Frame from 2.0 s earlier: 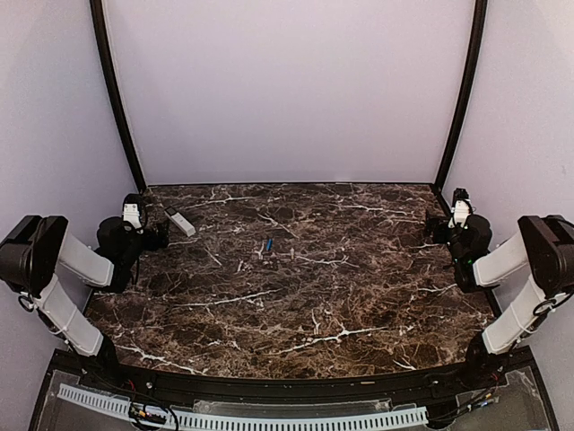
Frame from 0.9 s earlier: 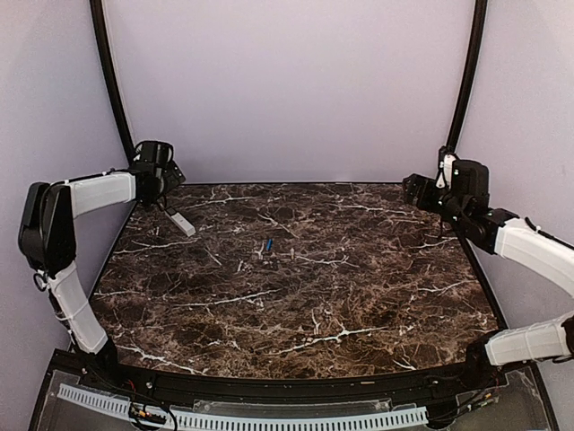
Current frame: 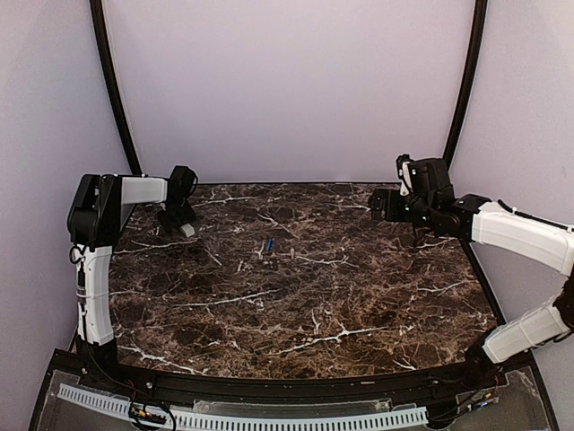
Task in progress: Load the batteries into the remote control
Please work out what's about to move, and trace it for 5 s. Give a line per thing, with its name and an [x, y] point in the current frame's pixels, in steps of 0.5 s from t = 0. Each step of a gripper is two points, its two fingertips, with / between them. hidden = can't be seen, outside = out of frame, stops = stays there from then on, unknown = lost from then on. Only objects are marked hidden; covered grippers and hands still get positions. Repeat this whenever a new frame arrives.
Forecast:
white remote control: [180, 222] [179, 224] [217, 142] [269, 160] [298, 168] [311, 174] [324, 183] [313, 183] [305, 179] [278, 139] [269, 125]
flat white battery cover: hidden hidden hidden [301, 171] [304, 169] [318, 174] [330, 183] [319, 182] [311, 178] [283, 136] [273, 121]
robot's left gripper: [170, 229]/[185, 221] [175, 228]/[182, 224] [216, 147]/[225, 145] [281, 158]/[285, 166] [299, 171]/[301, 180] [306, 164]/[311, 184] [312, 167]/[318, 191] [324, 185]/[325, 192] [318, 181]/[319, 189] [288, 133]/[290, 135] [279, 120]/[280, 119]
robot's right gripper: [370, 200]/[403, 202] [373, 191]/[407, 193] [355, 149]/[368, 136] [319, 141]/[316, 123] [303, 152]/[301, 146] [312, 155]/[311, 148] [324, 165]/[324, 158] [305, 167]/[306, 161] [298, 172]/[301, 147] [309, 197]/[317, 141] [285, 176]/[304, 124]

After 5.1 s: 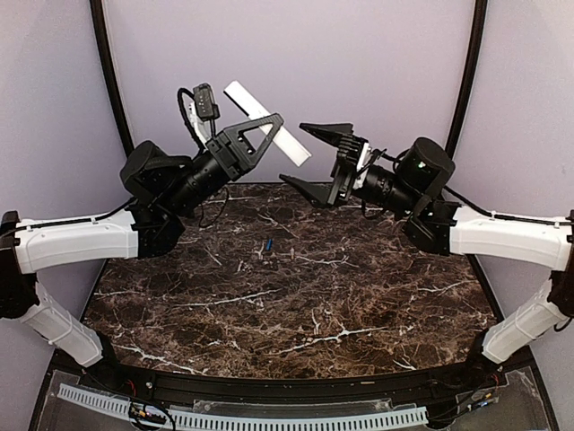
robot's left gripper: [280, 120]/[280, 119] [278, 120]/[278, 118] [276, 118]/[274, 114] [277, 128]/[276, 124] [276, 131]/[276, 129] stops
robot's right gripper: [281, 176]/[300, 128] [273, 158]/[287, 128] [277, 140]/[284, 127] [277, 140]/[284, 127] [278, 142]/[285, 129] [282, 144]/[293, 121] [289, 157]/[301, 128] [310, 151]/[318, 132] [311, 150]/[314, 142] [311, 146]/[313, 139] [310, 142]/[310, 142]

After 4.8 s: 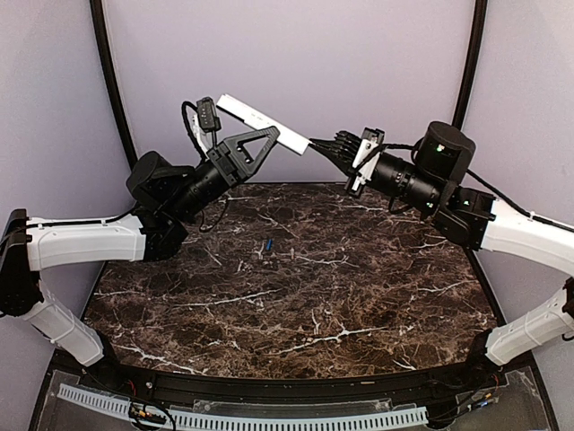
white remote control: [264, 124] [264, 124] [264, 128] [257, 132] [244, 132] [238, 133] [241, 140] [253, 158] [262, 173] stops
flat white battery cover: [267, 119] [269, 117] [275, 113] [301, 105] [332, 161] [339, 247] [336, 283] [336, 288] stops
robot's left gripper: [277, 133]/[277, 131] [277, 133]/[277, 131] [278, 137]/[278, 136] [275, 140]/[275, 139] [250, 136]/[252, 136] [251, 141]/[254, 142] [251, 141]/[253, 143] [267, 164]/[269, 170] [277, 182]/[278, 192] stops
robot's right gripper: [310, 143]/[311, 141] [312, 139]/[312, 138] [317, 128]/[317, 128] [329, 115]/[329, 115] [370, 158]/[370, 158] [359, 258]/[359, 258] [360, 280]/[369, 286] [343, 198]/[363, 198] [317, 190]/[312, 164] [282, 205]/[280, 187] [279, 210]/[278, 200]

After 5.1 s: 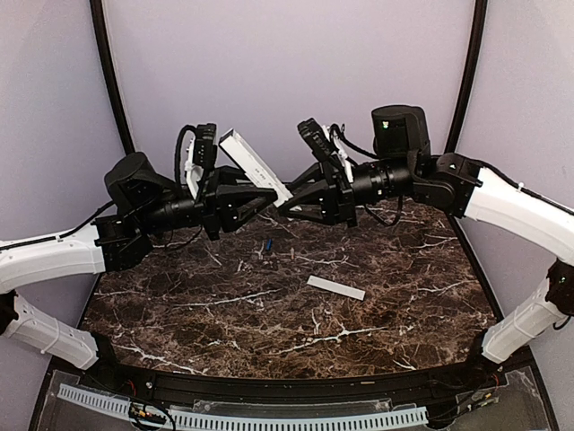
white remote control: [259, 174] [254, 193] [253, 270] [252, 309] [251, 312] stops
robot's left gripper: [275, 182]/[275, 193] [198, 132]/[223, 139] [125, 167]/[160, 152] [127, 173]/[163, 159] [125, 173]/[162, 159] [128, 175]/[164, 162] [129, 179]/[165, 168] [130, 179]/[166, 168] [132, 179]/[168, 169] [131, 179]/[167, 169] [135, 182]/[171, 172]
robot's right gripper: [279, 210]/[278, 200] [270, 222]/[273, 213] [270, 307]/[271, 297] [273, 321]/[273, 312] [274, 322]/[274, 308] [265, 321]/[268, 293] [286, 203]/[300, 201] [291, 250]/[302, 247] [295, 252]/[295, 252] [290, 264]/[291, 264] [253, 297]/[253, 296]

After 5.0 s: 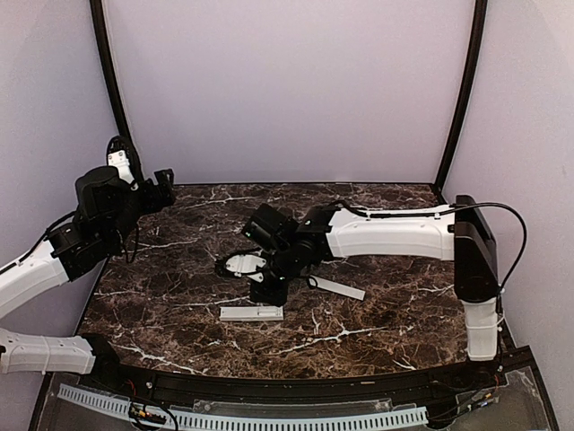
robot's left gripper: [135, 182]/[171, 172] [149, 201]/[184, 194] [155, 204]/[190, 197] [153, 203]/[188, 196] [153, 203]/[188, 195] [153, 202]/[188, 195] [152, 201]/[187, 194] [152, 201]/[187, 194] [152, 201]/[187, 194] [152, 202]/[187, 195] [145, 207]/[179, 198]
robot's right gripper: [254, 299]/[254, 298] [259, 304]/[259, 303] [262, 308]/[262, 307] [263, 311]/[263, 307] [264, 312]/[264, 305] [266, 315]/[266, 305] [255, 311]/[255, 308] [258, 308]/[258, 308] [263, 310]/[263, 310] [265, 310]/[265, 309] [280, 243]/[284, 239]

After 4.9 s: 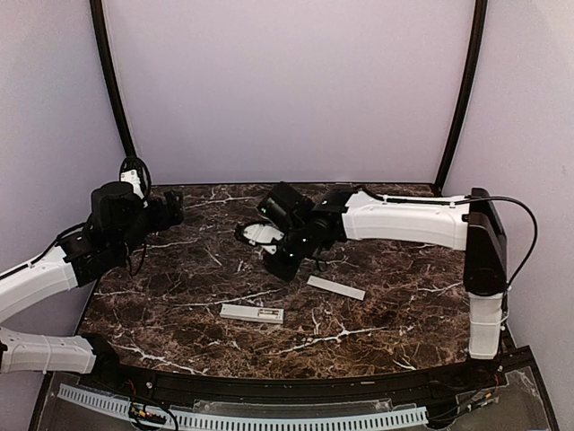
blue battery: hidden [268, 244] [268, 244] [268, 244] [268, 244] hidden hidden hidden hidden [290, 187] [301, 143]
robot's left gripper: [147, 203]/[181, 195] [149, 217]/[183, 211] [157, 218]/[191, 213] [188, 202]/[222, 201] [243, 227]/[269, 231] [256, 242]/[278, 247] [261, 247]/[279, 254] [266, 248]/[267, 249] [267, 248]/[269, 248] [282, 223]/[284, 223] [297, 133]/[299, 134]
robot's right gripper: [269, 269]/[270, 267] [305, 249]/[318, 242] [307, 234]/[344, 226] [330, 201]/[362, 198] [339, 225]/[371, 220] [338, 241]/[369, 235] [336, 243]/[367, 238] [336, 244]/[367, 238] [332, 232]/[362, 226] [320, 193]/[346, 191] [342, 104]/[350, 105]

